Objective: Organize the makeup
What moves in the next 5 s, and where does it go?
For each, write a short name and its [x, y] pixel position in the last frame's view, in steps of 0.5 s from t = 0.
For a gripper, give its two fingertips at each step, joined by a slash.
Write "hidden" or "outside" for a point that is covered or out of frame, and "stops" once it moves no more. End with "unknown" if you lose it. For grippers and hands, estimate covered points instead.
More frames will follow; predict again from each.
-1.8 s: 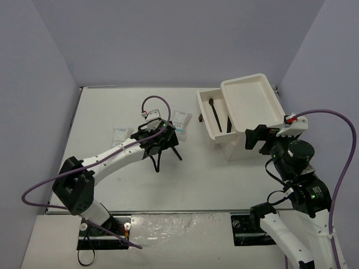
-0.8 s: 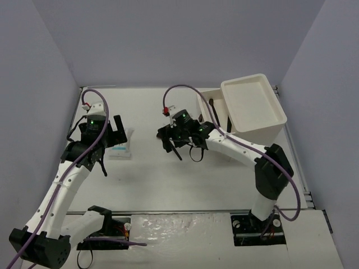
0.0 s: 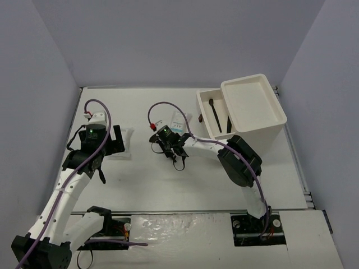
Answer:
black fan makeup brush: [164, 147] [175, 98] [199, 109] [209, 117] [209, 117] [211, 116] hidden hidden hidden hidden hidden
white drawer with brown handle: [217, 115] [217, 115] [217, 115] [217, 115] [217, 115] [220, 114] [229, 113] [236, 112] stops
robot's left gripper: [98, 146]/[119, 142] [97, 144]/[118, 141] [103, 142]/[123, 140] [121, 136]/[139, 138] [168, 114]/[184, 121] [189, 109]/[202, 118] [206, 105]/[218, 116] [217, 103]/[228, 115] [174, 95]/[192, 101] [94, 121]/[117, 119] [90, 142]/[113, 139]
robot's right gripper: [166, 152]/[167, 152] [176, 109]/[178, 109] [216, 110]/[218, 109] [212, 109]/[228, 107] [241, 102]/[241, 102] [233, 102]/[233, 102] [230, 102]/[230, 102] [231, 101]/[231, 101] [226, 91]/[242, 89] [181, 112]/[200, 109] [173, 121]/[190, 122]

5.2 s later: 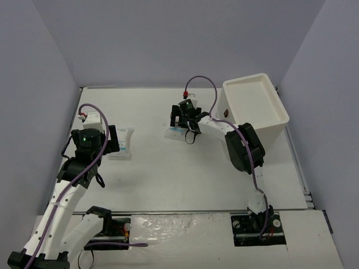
white cotton pad packet with blue stripe: [178, 125] [177, 123] [184, 106] [246, 85] [246, 92] stops
white cotton pad packet with blue stripe: [121, 143] [121, 143] [121, 143] [121, 143] [121, 143] [121, 143] [121, 143] [124, 145] [138, 148] [150, 151] [161, 154]
robot's left gripper: [91, 141]/[113, 139] [92, 141]/[115, 139] [93, 141]/[115, 139] [94, 141]/[116, 139] [94, 142]/[116, 140] [101, 144]/[122, 143] [107, 140]/[126, 138] [123, 143]/[140, 141] [157, 146]/[174, 146] [121, 124]/[140, 121] [96, 148]/[117, 146]
robot's right gripper: [173, 123]/[188, 124] [173, 122]/[178, 123] [177, 98]/[181, 98] [245, 84]/[248, 86] [239, 85]/[250, 93] [243, 87]/[261, 98] [251, 92]/[272, 99] [242, 104]/[262, 109] [214, 117]/[233, 117] [176, 137]/[195, 135] [156, 148]/[174, 147]

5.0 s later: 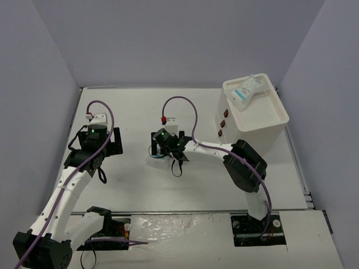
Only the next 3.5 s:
white cotton pad packet with blue stripe: [161, 154] [161, 153] [182, 119] [250, 106] [259, 107] stops
robot's right gripper: [157, 149]/[175, 148] [158, 148]/[169, 147] [174, 117]/[181, 117] [257, 95]/[263, 99] [250, 98]/[267, 109] [263, 91]/[284, 103] [269, 122]/[294, 129] [264, 138]/[289, 140]

